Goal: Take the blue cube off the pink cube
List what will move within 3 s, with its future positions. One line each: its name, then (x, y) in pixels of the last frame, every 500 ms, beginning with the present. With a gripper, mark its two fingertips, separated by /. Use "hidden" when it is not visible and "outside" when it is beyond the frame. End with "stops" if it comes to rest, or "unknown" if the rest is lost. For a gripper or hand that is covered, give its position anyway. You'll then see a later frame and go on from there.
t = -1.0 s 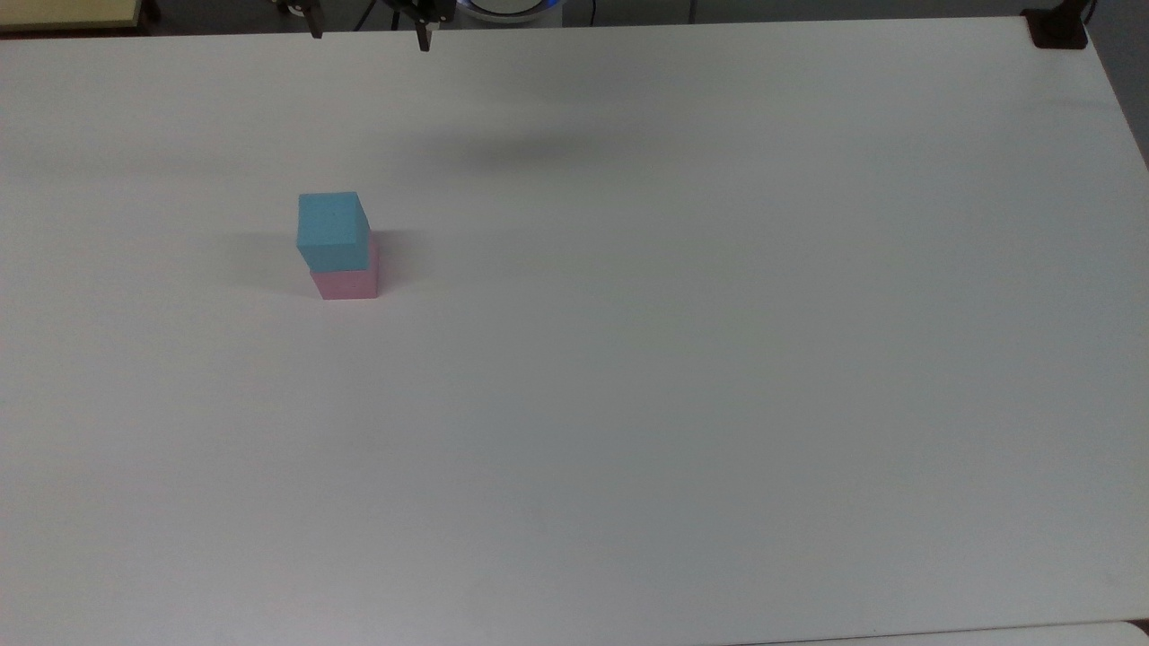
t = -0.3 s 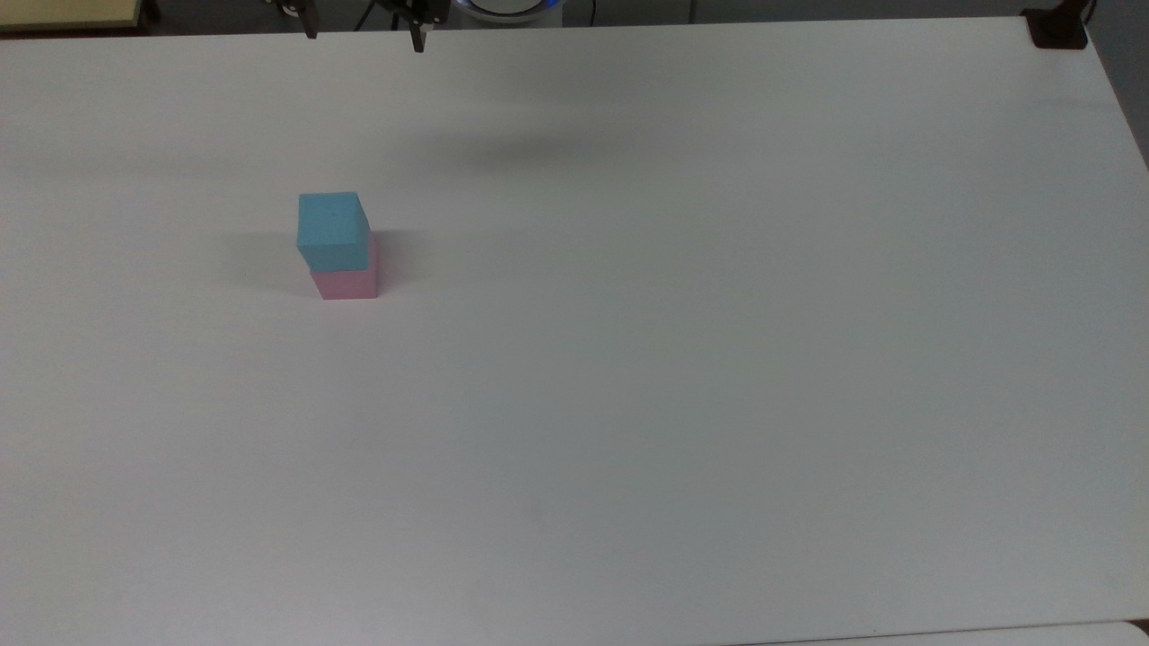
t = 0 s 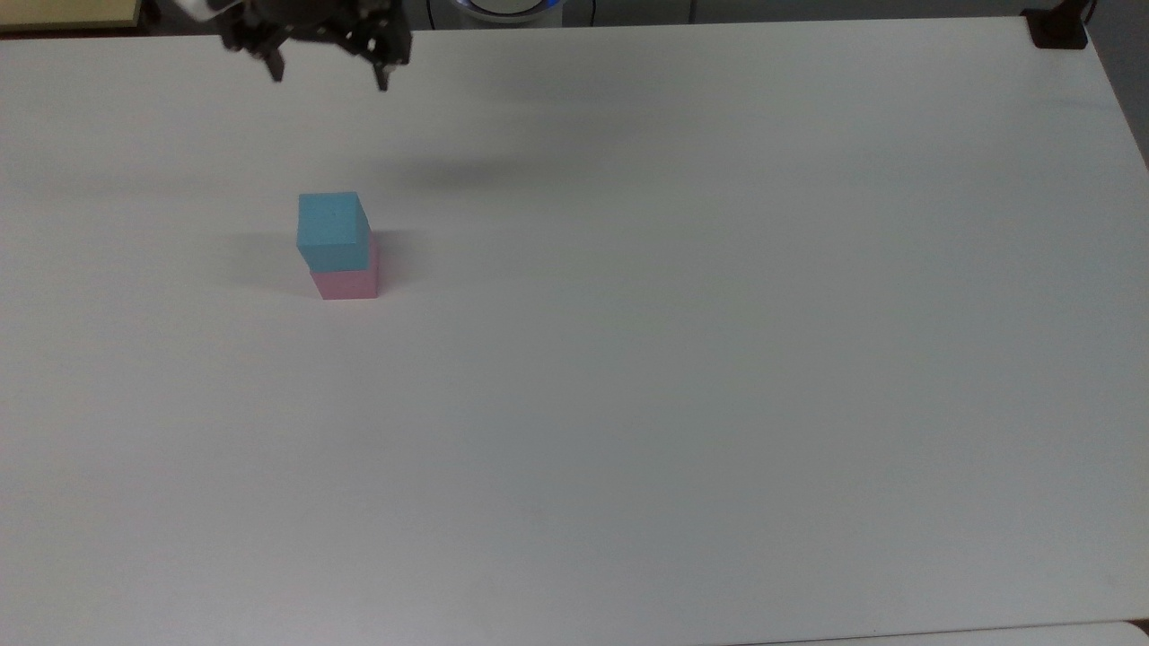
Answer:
blue cube: (334, 231) (334, 231) (334, 231) (334, 231) (336, 221) (490, 248) (583, 312)
gripper: (286, 75)/(381, 84) (253, 174)/(342, 179) (276, 216)/(362, 217) (295, 229)/(371, 229) (308, 223)/(360, 223) (460, 242)/(511, 241) (557, 318)/(603, 316)

